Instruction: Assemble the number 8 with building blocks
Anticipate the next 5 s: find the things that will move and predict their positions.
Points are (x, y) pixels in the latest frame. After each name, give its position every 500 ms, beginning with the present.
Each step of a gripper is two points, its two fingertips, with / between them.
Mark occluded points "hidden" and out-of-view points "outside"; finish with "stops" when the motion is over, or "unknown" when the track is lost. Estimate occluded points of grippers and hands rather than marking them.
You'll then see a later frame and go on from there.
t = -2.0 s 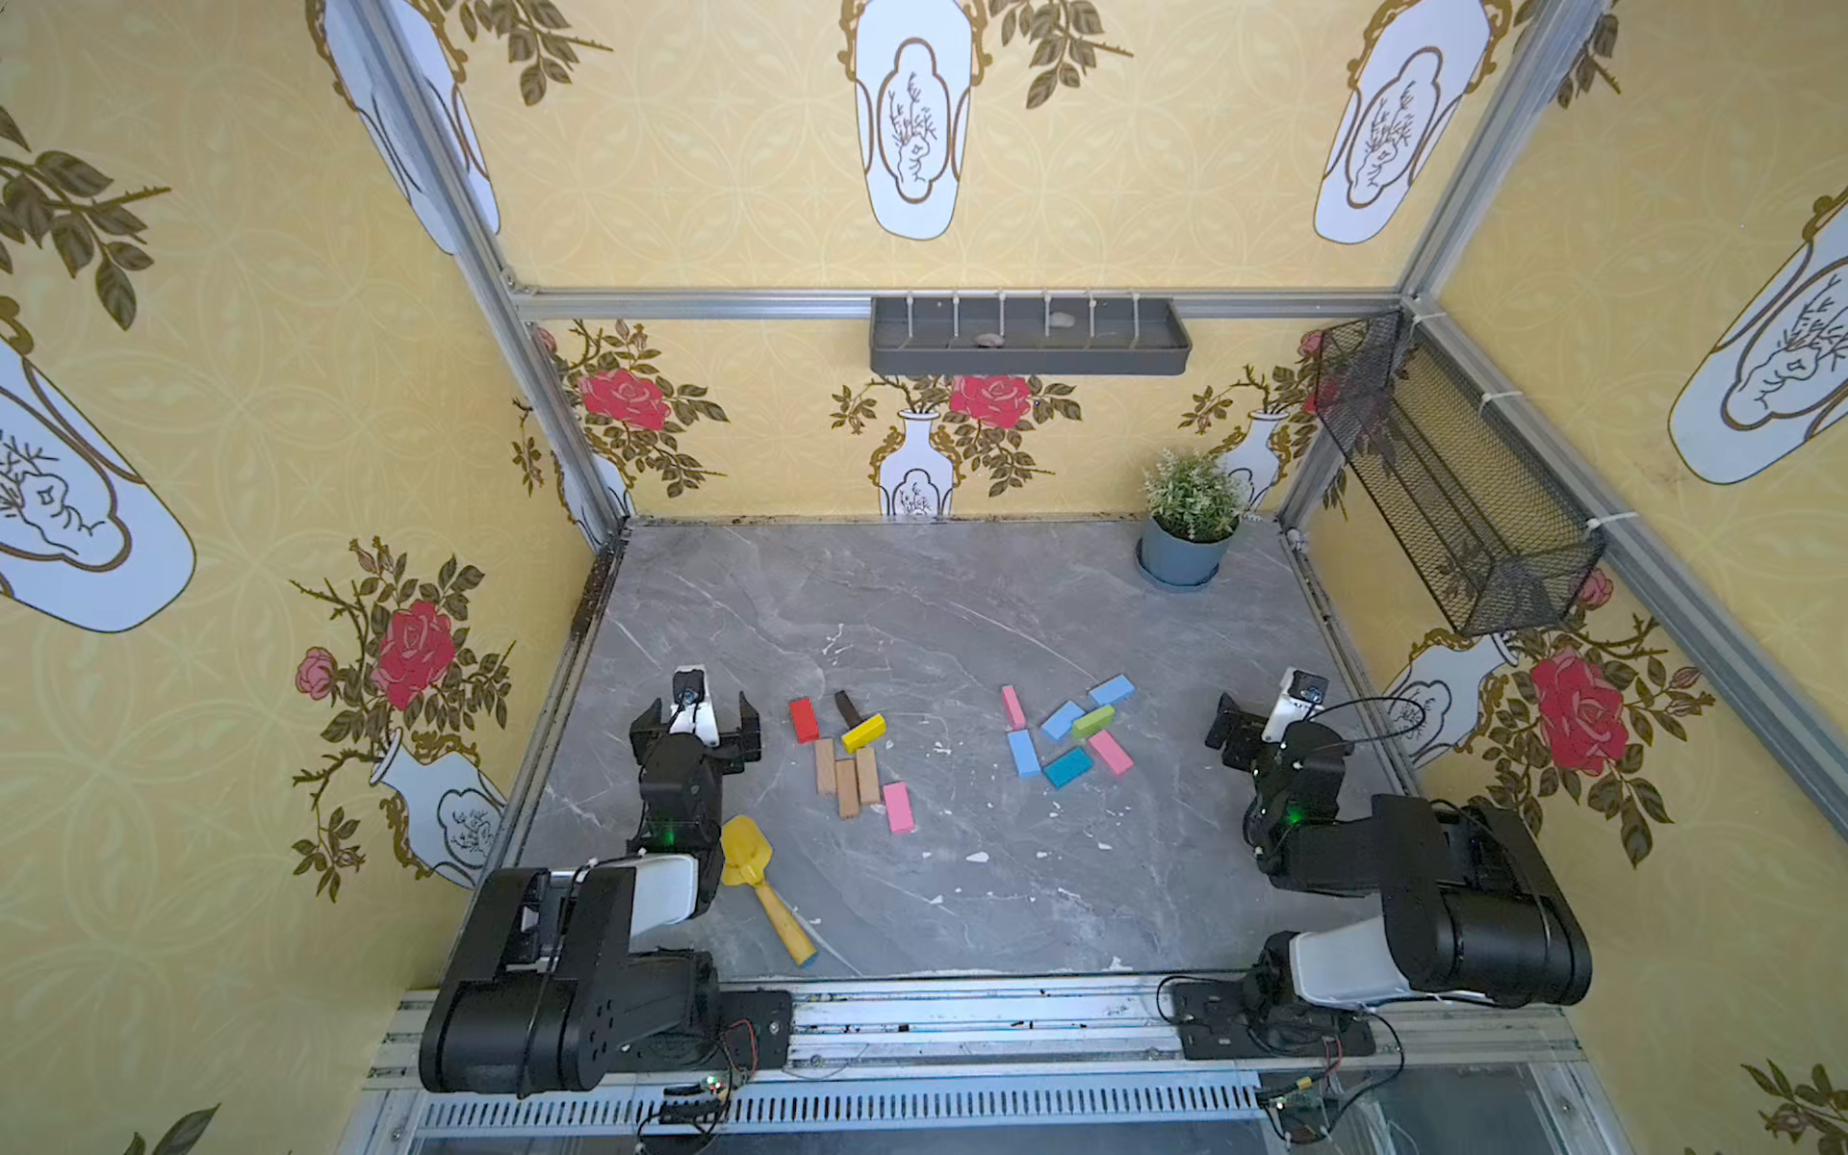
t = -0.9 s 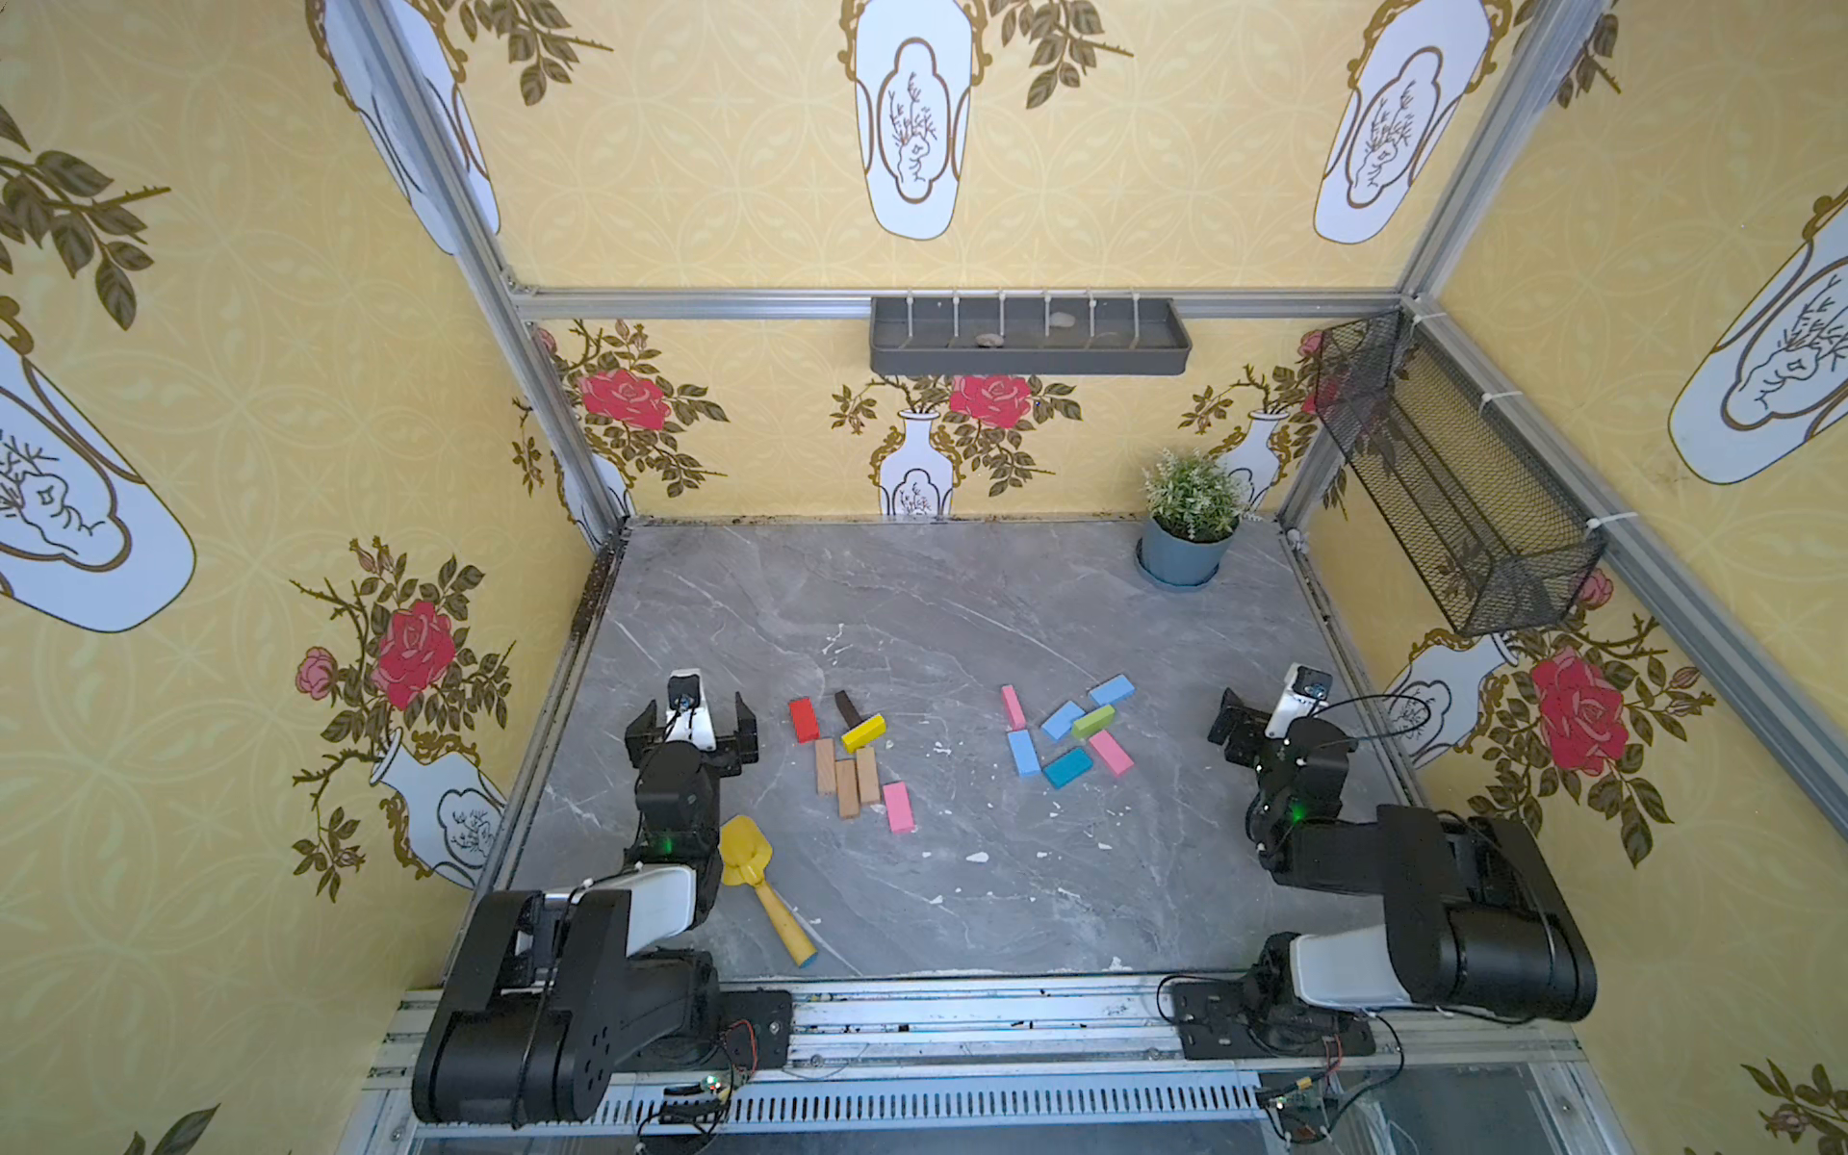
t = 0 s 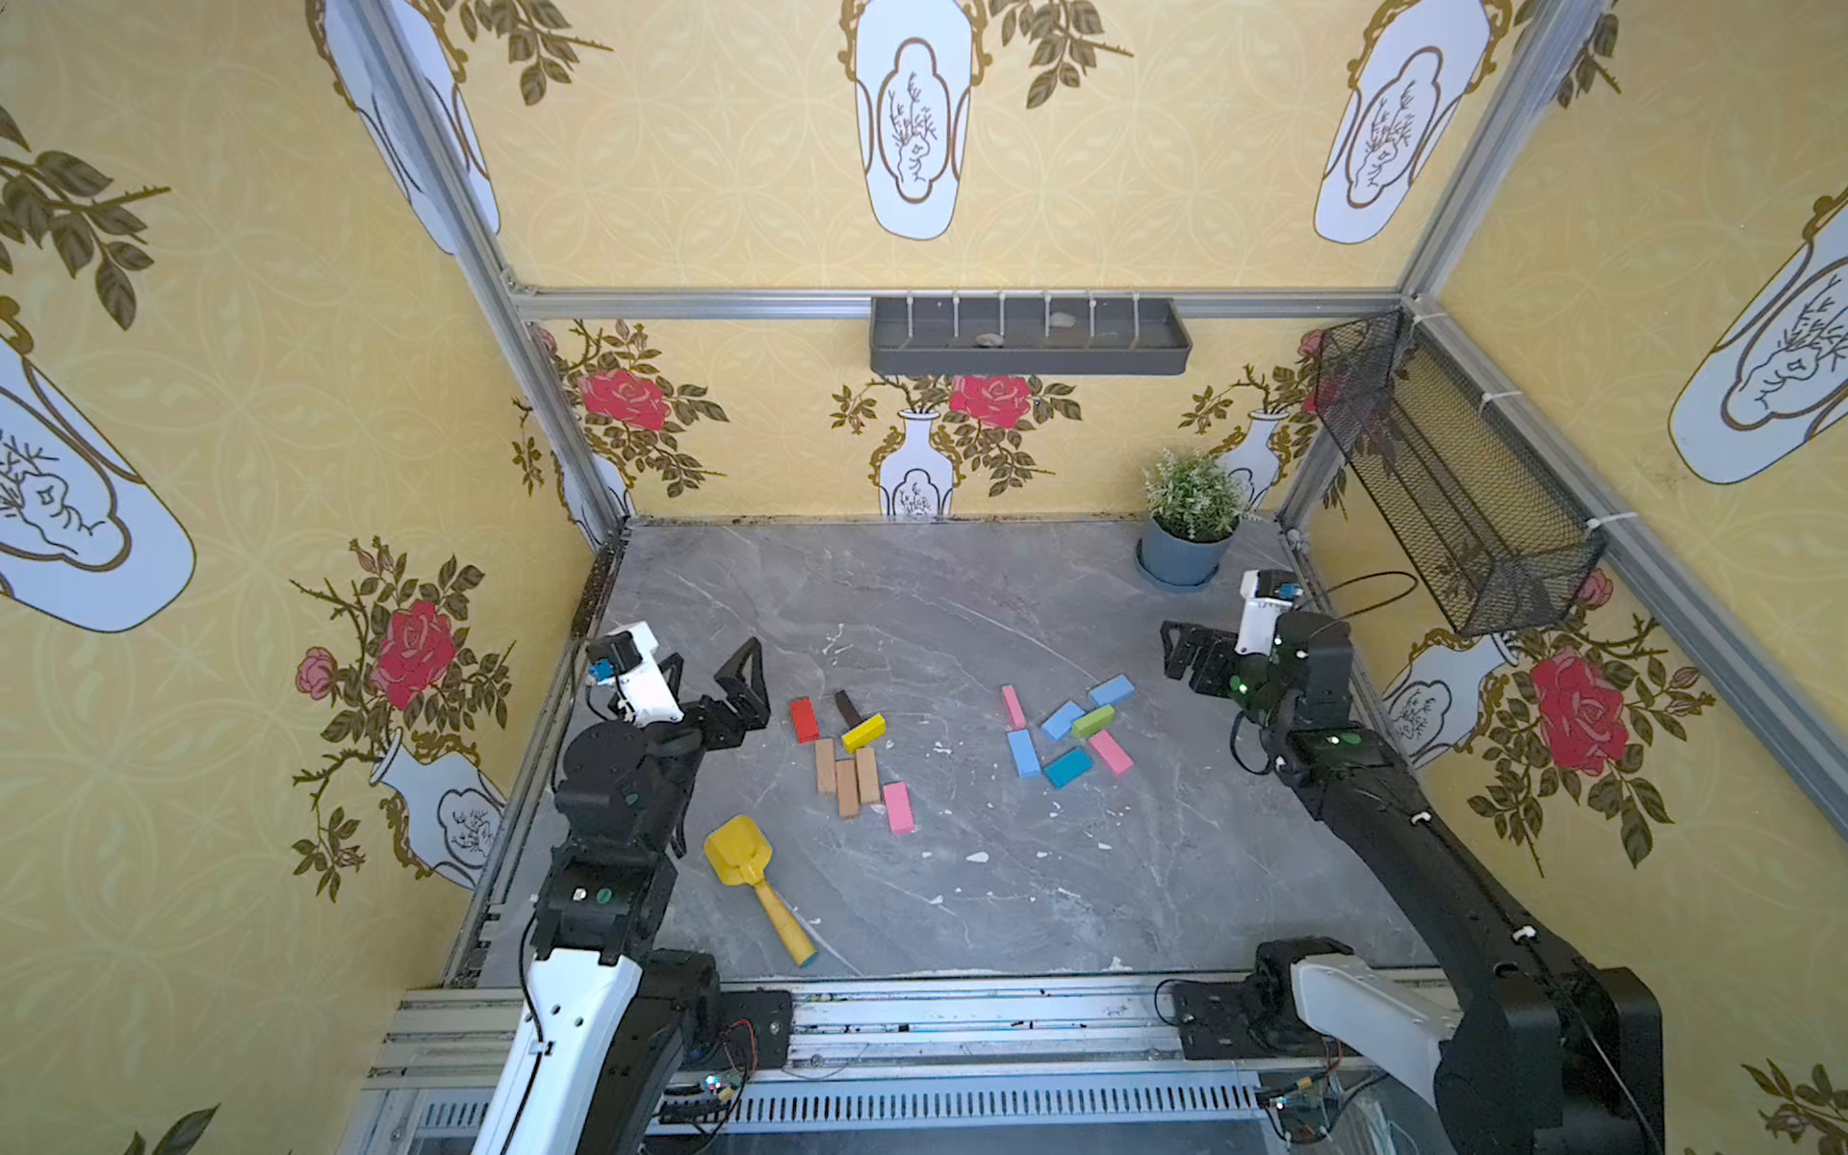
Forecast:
dark brown block: (846, 707) (846, 707) (846, 707) (846, 707) (846, 707) (847, 707) (849, 707) (889, 681) stops
robot's left gripper: (680, 656)/(754, 642) (706, 668)/(775, 654) (760, 706)/(828, 697) (813, 690)/(873, 682) (831, 685)/(877, 674) (838, 699)/(875, 691) (852, 701)/(859, 700) (890, 668)/(897, 666) (900, 674)/(910, 670) (867, 660)/(903, 649) (889, 655)/(944, 675)
robot's right gripper: (1165, 628)/(1230, 637) (1038, 670)/(1094, 658) (992, 697)/(1044, 676) (1013, 719)/(1067, 700) (1029, 732)/(1084, 716) (1029, 735)/(1084, 721) (1028, 740)/(1084, 727) (1043, 729)/(1098, 721) stops

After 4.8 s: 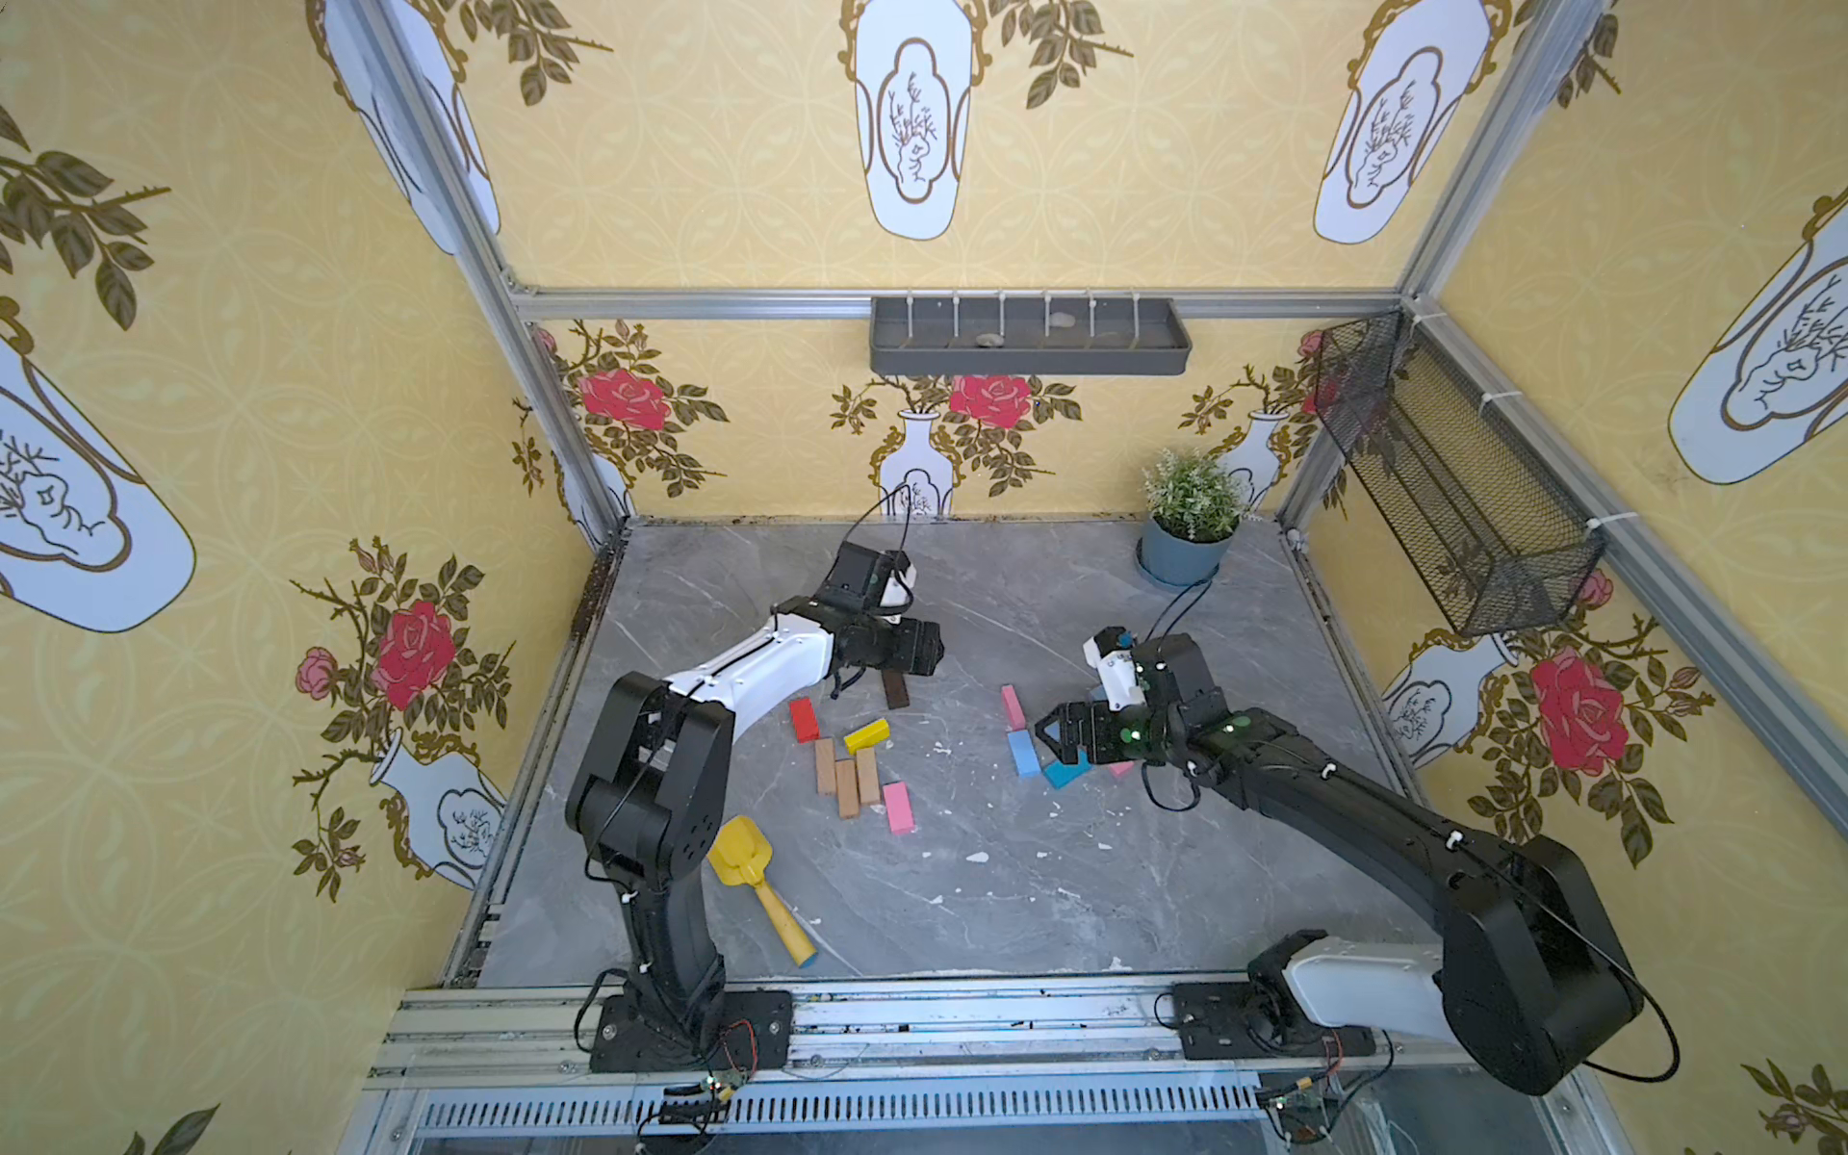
robot's left gripper: (890, 646)/(943, 653) (891, 661)/(940, 690) (885, 666)/(930, 697) (889, 670)/(926, 698) (905, 689)/(916, 696) (895, 657)/(935, 680) (768, 646)/(842, 646) (732, 670)/(811, 663) stops
robot's right gripper: (1039, 730)/(1093, 722) (1044, 740)/(1098, 732) (1046, 746)/(1100, 738) (1048, 754)/(1103, 746) (1049, 759)/(1104, 752) (1023, 751)/(1077, 734) (935, 724)/(979, 683) (904, 716)/(940, 673) (887, 723)/(922, 679) (892, 732)/(933, 693) (881, 719)/(938, 701)

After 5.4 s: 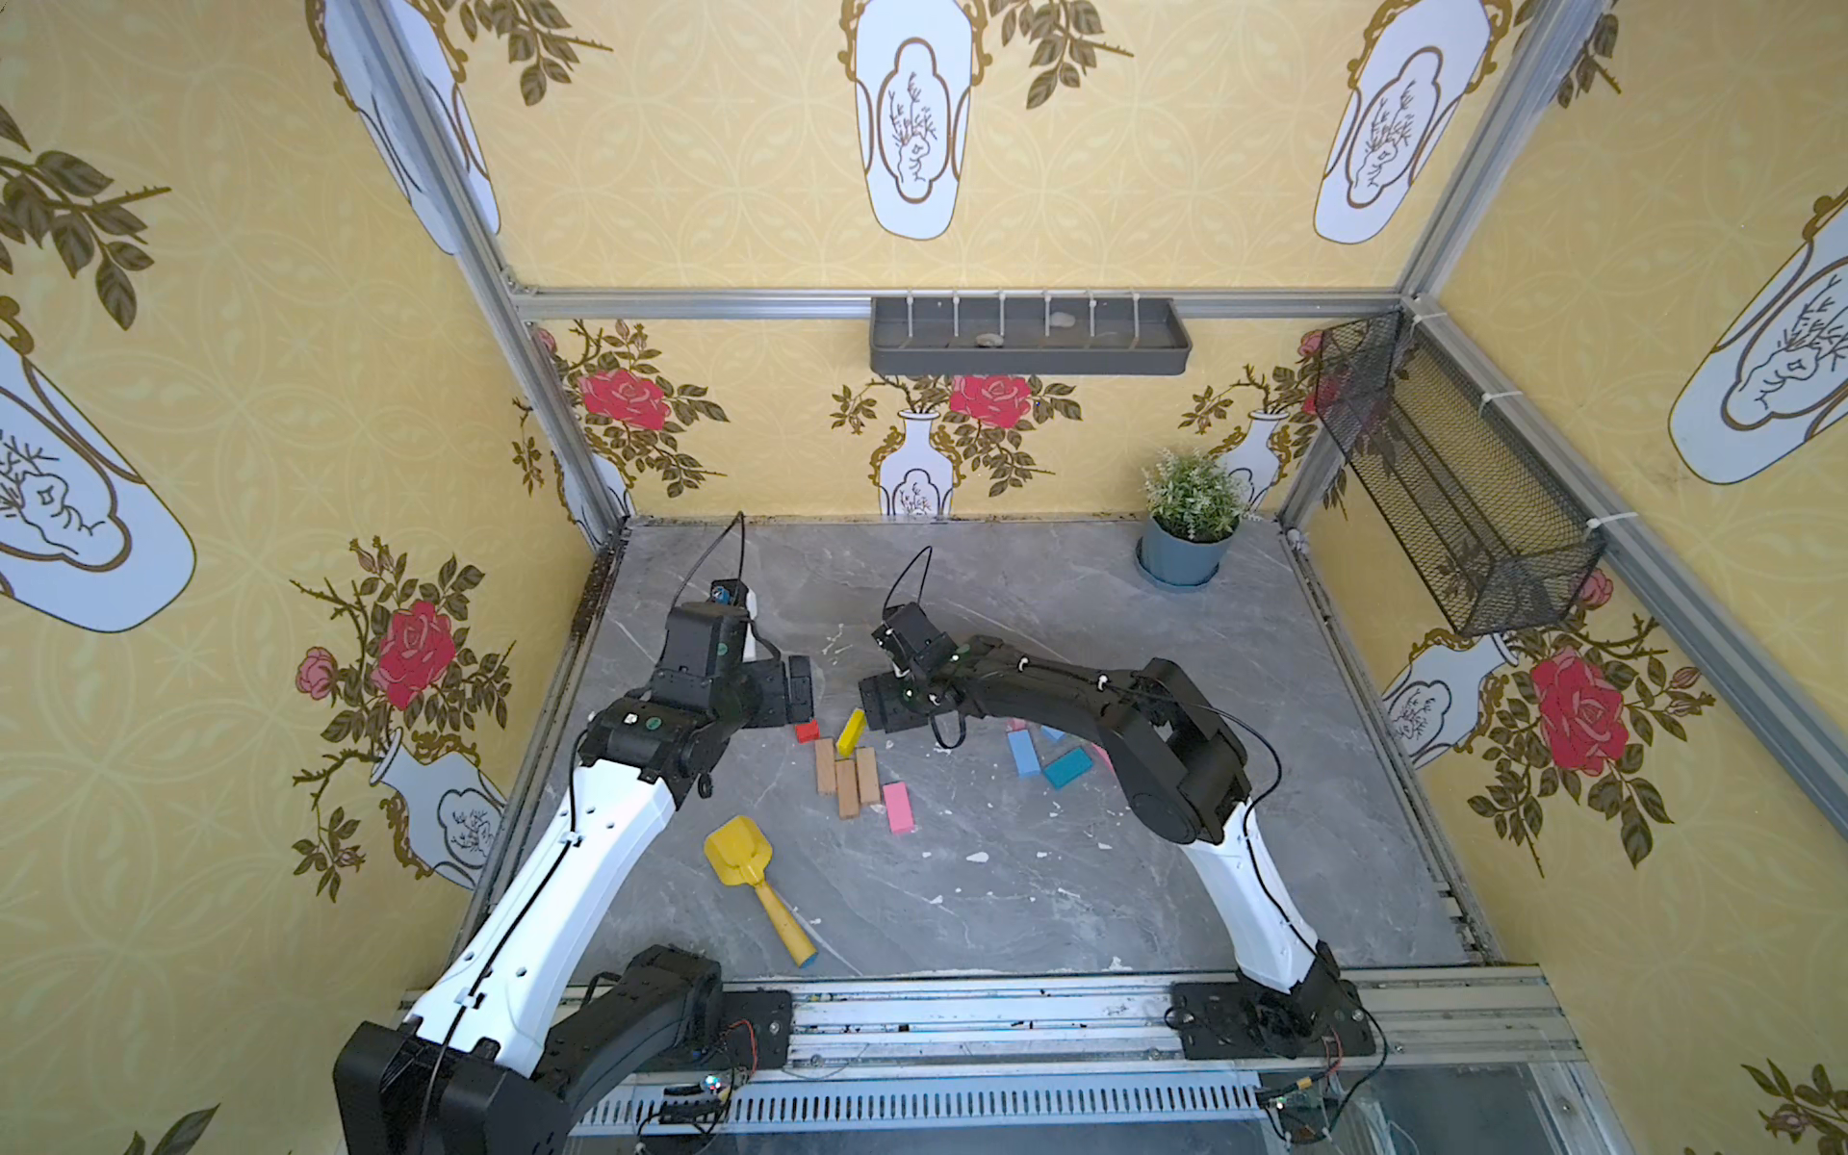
robot's left gripper: (726, 678)/(807, 674) (726, 679)/(807, 675) (726, 679)/(806, 675) (721, 683)/(801, 678) (728, 699)/(804, 691) (776, 715)/(836, 711) (822, 725)/(867, 725) (837, 728)/(867, 729) (852, 726)/(862, 726) (885, 709)/(894, 707) (874, 703)/(887, 698)
robot's right gripper: (863, 703)/(919, 688) (870, 709)/(925, 694) (881, 717)/(927, 705) (880, 700)/(917, 692) (875, 657)/(913, 650) (885, 650)/(944, 644) (983, 662)/(1041, 657) (990, 700)/(1045, 696) (989, 706)/(1043, 703) (991, 713)/(1045, 710) (991, 720)/(1046, 718)

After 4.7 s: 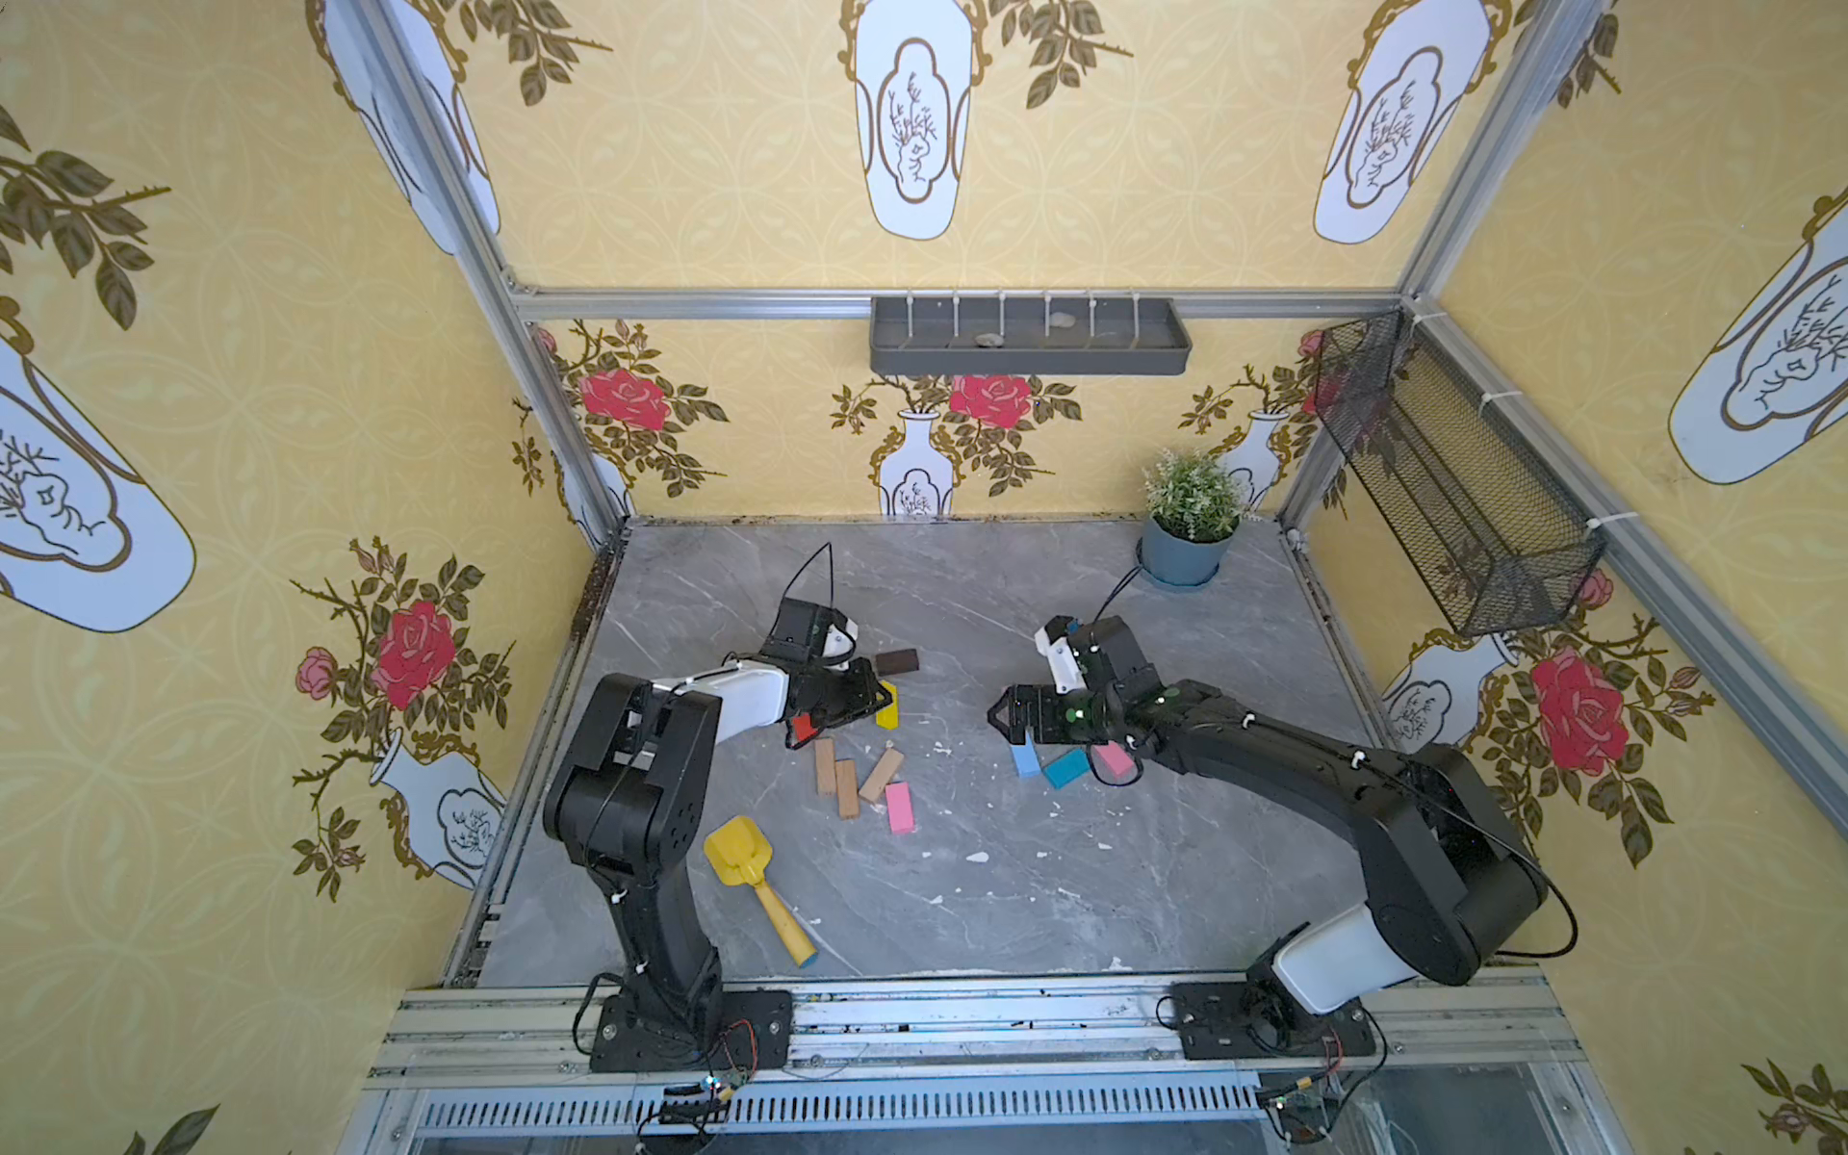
robot's left gripper: (882, 702)/(890, 699) (860, 703)/(884, 694) (826, 677)/(865, 670) (858, 712)/(899, 713) (854, 708)/(890, 711) (865, 711)/(892, 713) (869, 709)/(890, 710) (866, 699)/(887, 698) (863, 693)/(884, 692) (849, 686)/(886, 685) (786, 675)/(850, 665)
robot's right gripper: (991, 716)/(1046, 714) (990, 721)/(1045, 719) (945, 704)/(1001, 696) (977, 671)/(1031, 675) (1006, 695)/(1059, 704) (1008, 699)/(1061, 708) (1011, 703)/(1064, 713) (1012, 707)/(1065, 717) (1013, 706)/(1065, 716) (1011, 707)/(1062, 717) (949, 665)/(999, 669)

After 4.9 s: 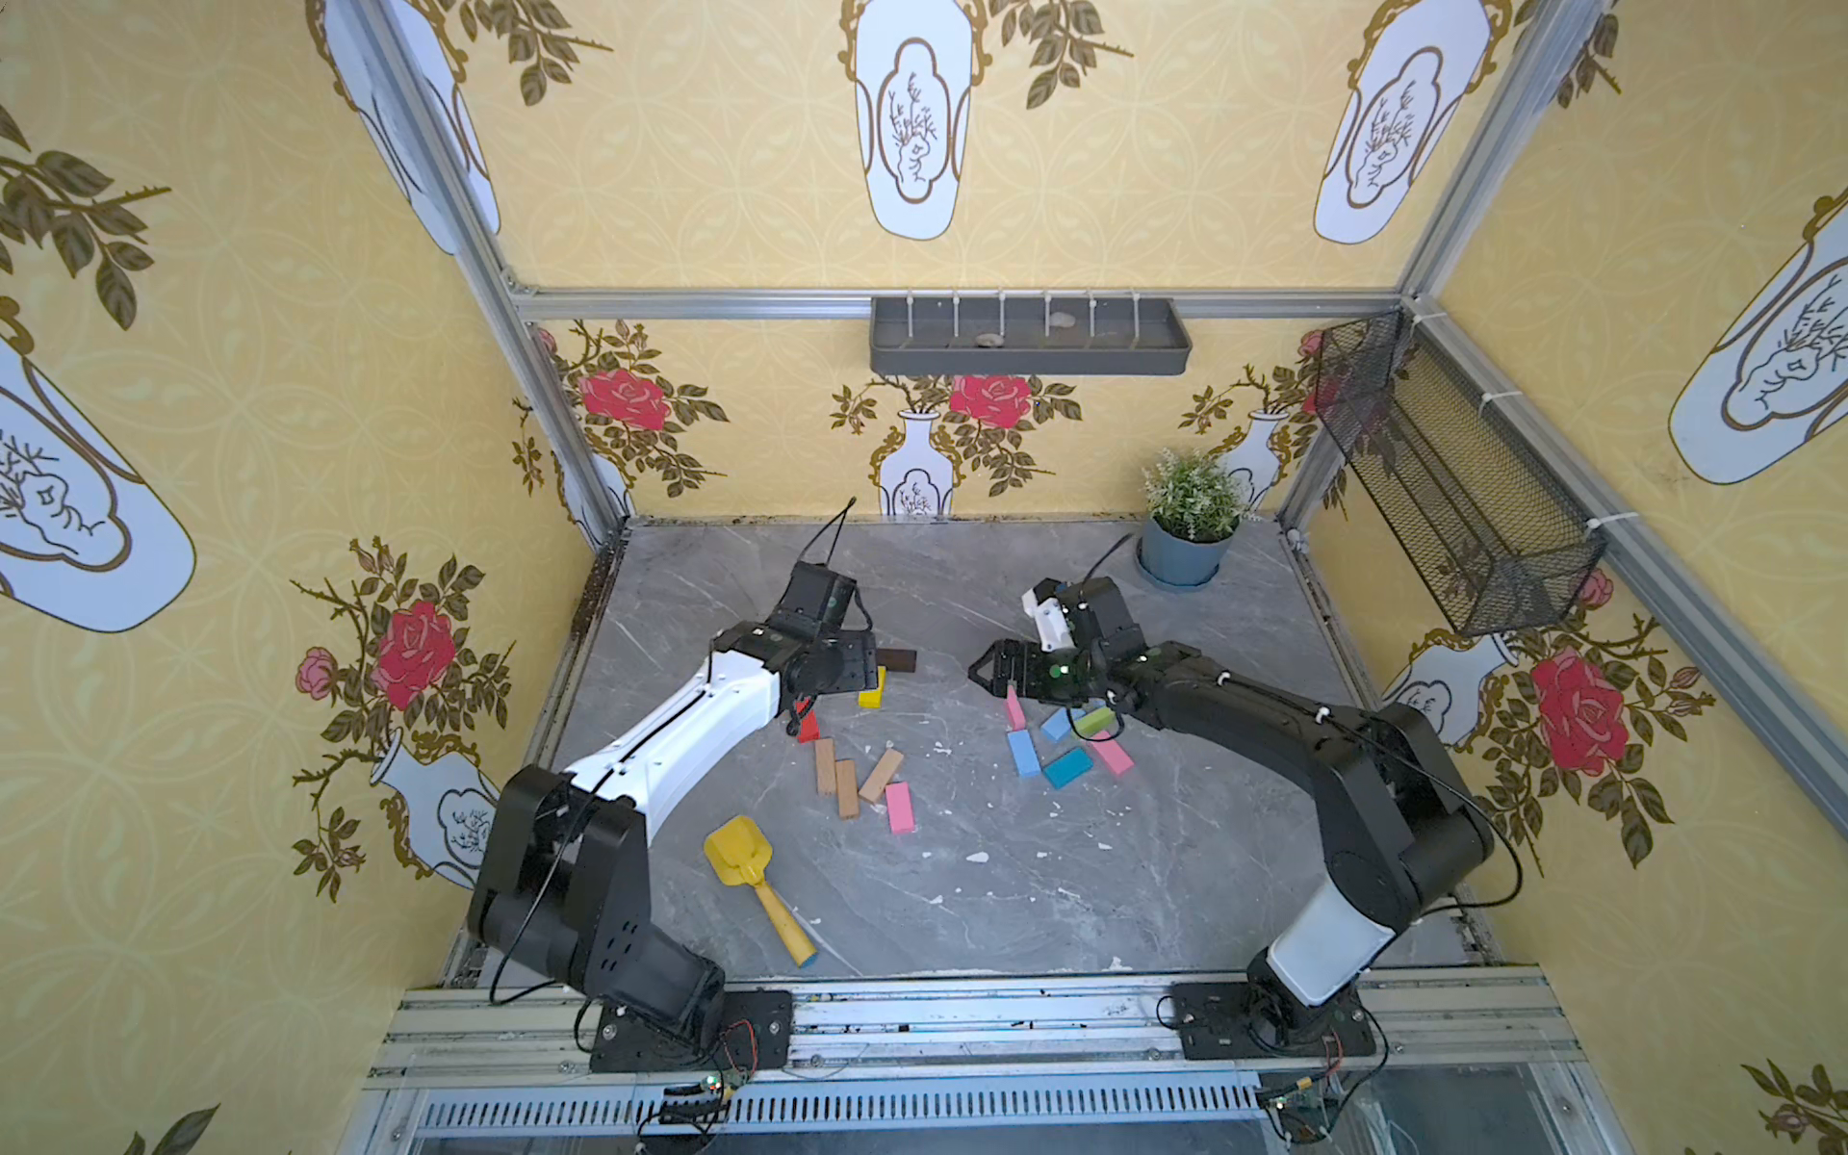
red block: (803, 719) (803, 719) (803, 719) (803, 719) hidden hidden (803, 719) hidden (904, 690) stops
robot's left gripper: (809, 667)/(867, 662) (744, 719)/(816, 696) (742, 724)/(814, 700) (745, 724)/(814, 701) (766, 733)/(820, 716) (784, 728)/(824, 716) (796, 724)/(816, 719) (831, 693)/(851, 692) (894, 690)/(914, 691) stops
robot's right gripper: (970, 671)/(1021, 677) (890, 665)/(937, 670) (870, 654)/(911, 664) (873, 646)/(912, 659) (910, 630)/(953, 641) (944, 636)/(991, 641) (955, 648)/(1002, 653) (983, 645)/(1031, 652) (1022, 652)/(1070, 662) stops

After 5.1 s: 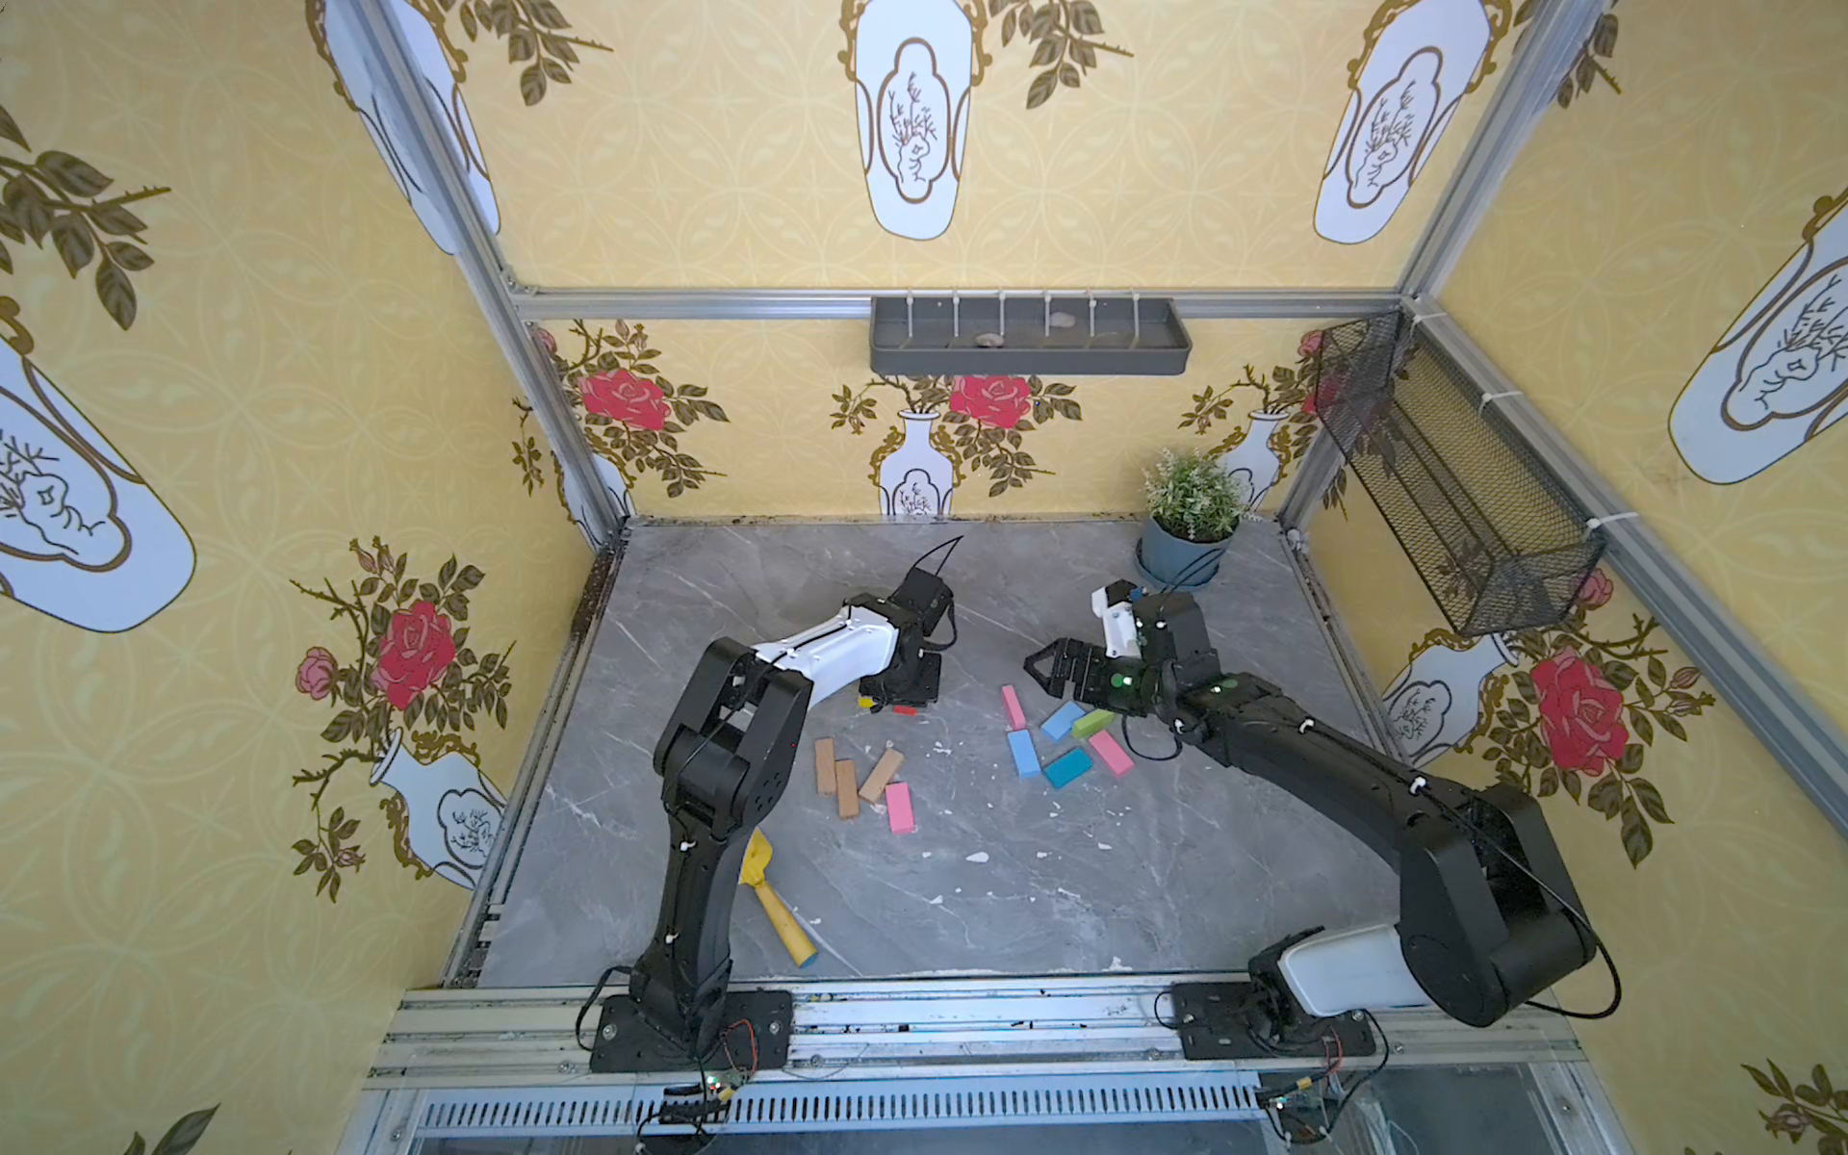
robot's left gripper: (898, 695)/(917, 696) (898, 690)/(917, 691) (898, 688)/(917, 688) (898, 686)/(924, 686) (899, 686)/(930, 686) (897, 687)/(933, 685) (873, 659)/(924, 657) (814, 728)/(873, 723) (869, 735)/(927, 735) (913, 758)/(970, 759) (889, 771)/(945, 770)

